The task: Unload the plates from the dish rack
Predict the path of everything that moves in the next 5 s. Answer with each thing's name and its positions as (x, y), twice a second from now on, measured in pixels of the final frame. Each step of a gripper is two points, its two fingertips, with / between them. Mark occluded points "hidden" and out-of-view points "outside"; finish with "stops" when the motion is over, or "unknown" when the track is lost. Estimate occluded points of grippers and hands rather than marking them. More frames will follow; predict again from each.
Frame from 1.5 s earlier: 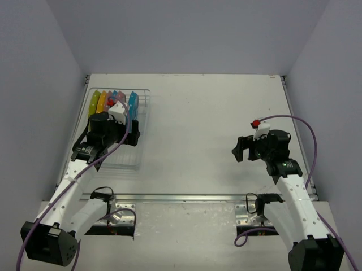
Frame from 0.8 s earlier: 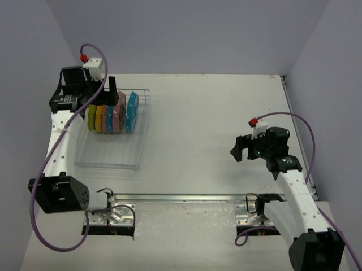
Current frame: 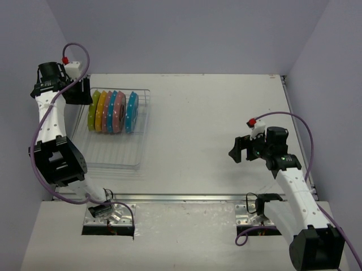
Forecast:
green dotted plate: (94, 110) (93, 110) (92, 111) (92, 111) (90, 112) (99, 101) (112, 90) (142, 106) (173, 124) (181, 132) (186, 133)
robot's left gripper: (79, 100)/(91, 101) (87, 111)/(97, 112) (90, 115)/(97, 116) (94, 114)/(97, 115) (92, 111)/(94, 112) (84, 92)/(87, 93) (102, 83)/(105, 86) (144, 115)/(144, 118) (168, 126)/(168, 128) (179, 136)/(178, 138) (176, 127)/(173, 137)
robot's right gripper: (229, 153)/(245, 147) (229, 153)/(245, 147) (229, 153)/(245, 148) (228, 153)/(244, 148) (228, 153)/(244, 147) (228, 153)/(243, 147) (226, 146)/(241, 142) (218, 133)/(229, 134) (209, 127)/(214, 133) (199, 132)/(200, 133) (199, 132)/(200, 133)

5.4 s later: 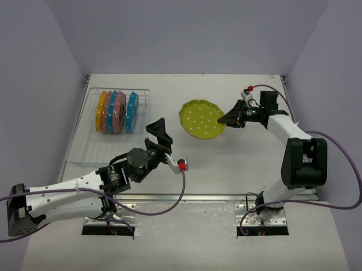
green dotted plate: (203, 119) (221, 109) (220, 106) stops
yellow dotted plate: (101, 111) (101, 111) (101, 111) (101, 111) (101, 111) (101, 111) (101, 111) (101, 111) (99, 110) (99, 110) (91, 86)
robot's left gripper: (164, 119)/(167, 135) (122, 83)/(144, 96) (88, 100)/(110, 100) (87, 103)/(108, 103) (83, 103)/(100, 101) (88, 107)/(98, 106) (93, 109)/(101, 109) (96, 108)/(105, 108) (97, 112)/(103, 112) (100, 112)/(103, 112) (90, 84)/(94, 85)
robot's right gripper: (218, 121)/(219, 122) (236, 111)/(237, 112) (234, 108)/(235, 109) (233, 107)/(237, 110) (231, 101)/(243, 107) (232, 101)/(246, 105) (230, 111)/(243, 114) (228, 112)/(241, 116) (228, 112)/(240, 116) (226, 115)/(238, 119) (223, 114)/(234, 118)

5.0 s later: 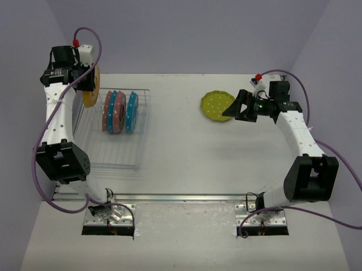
yellow dotted plate: (91, 86) (134, 97) (153, 112) (172, 126) (189, 125) (211, 108) (219, 101) stops
robot's left gripper: (91, 85)/(95, 86) (136, 103)/(137, 106) (171, 140)/(170, 142) (176, 141)/(175, 143) (164, 125)/(164, 139) (119, 93)/(139, 109) (113, 109)/(135, 117) (111, 111)/(133, 119) (109, 111)/(132, 118) (94, 111)/(110, 112) (92, 101)/(104, 102)
robot's right gripper: (223, 114)/(235, 118) (221, 110)/(230, 115) (202, 119)/(209, 123) (194, 130)/(194, 130) (204, 123)/(205, 124) (235, 104)/(236, 106) (232, 103)/(234, 104) (230, 101)/(235, 105) (236, 95)/(246, 99) (228, 100)/(243, 101) (228, 112)/(244, 111)

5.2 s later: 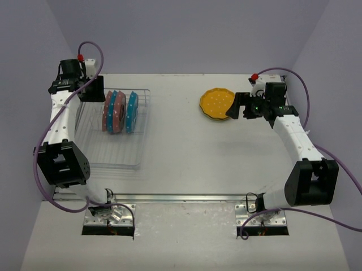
pink dotted plate: (107, 111) (107, 111) (104, 111) (104, 111) (101, 105) (108, 90) (155, 109) (182, 138) (185, 138) (191, 132) (203, 119)
robot's left gripper: (94, 98)/(104, 99) (100, 102)/(109, 103) (96, 104)/(103, 105) (103, 113)/(107, 113) (103, 112)/(106, 112) (96, 84)/(99, 86) (155, 113)/(155, 116) (177, 144)/(175, 146) (181, 145)/(179, 146) (182, 143)/(180, 145) (176, 130)/(171, 142)
robot's right gripper: (227, 113)/(243, 112) (226, 113)/(241, 112) (225, 113)/(240, 112) (225, 113)/(240, 113) (224, 114)/(239, 114) (223, 113)/(237, 113) (219, 109)/(230, 111) (213, 113)/(219, 117) (203, 129)/(207, 128) (202, 134)/(202, 133) (210, 126)/(210, 126)

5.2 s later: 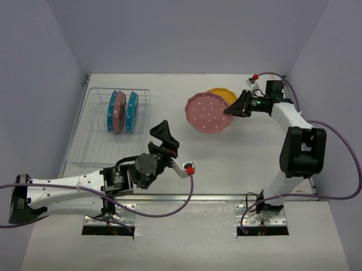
pink dotted plate: (208, 112) (216, 101) (219, 101) stops
robot's left gripper: (167, 121)/(168, 138) (139, 97)/(154, 116) (126, 99)/(147, 111) (123, 103)/(144, 113) (108, 103)/(131, 109) (98, 105)/(115, 107) (101, 102)/(110, 102) (106, 104)/(114, 105) (107, 109)/(113, 110) (111, 110)/(114, 111) (104, 90)/(108, 91)
robot's right gripper: (223, 112)/(224, 112) (231, 97)/(232, 98) (235, 103)/(236, 104) (233, 99)/(235, 101) (232, 91)/(242, 98) (234, 88)/(248, 91) (230, 112)/(245, 112) (230, 112)/(245, 112) (229, 113)/(244, 112) stops

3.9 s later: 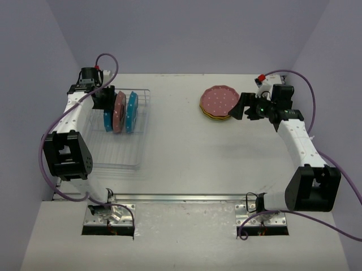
blue dotted plate: (110, 111) hidden hidden (129, 85) (158, 112) (181, 133) (181, 134) (181, 133) (195, 119) (212, 102) (220, 97)
robot's left gripper: (106, 108)/(113, 108) (111, 110)/(114, 111) (106, 97)/(110, 97) (130, 90)/(133, 93) (170, 140)/(168, 142) (180, 142)/(179, 144) (180, 142)/(179, 143) (180, 141)/(179, 143) (177, 130)/(173, 143) (154, 87)/(170, 108) (138, 98)/(157, 114)
robot's right gripper: (229, 112)/(244, 112) (229, 113)/(244, 113) (228, 113)/(242, 113) (226, 111)/(239, 112) (221, 106)/(230, 108) (200, 122)/(205, 121) (196, 126)/(197, 126) (195, 130)/(196, 131) (202, 125)/(202, 125) (232, 100)/(233, 101) (233, 98)/(234, 99)

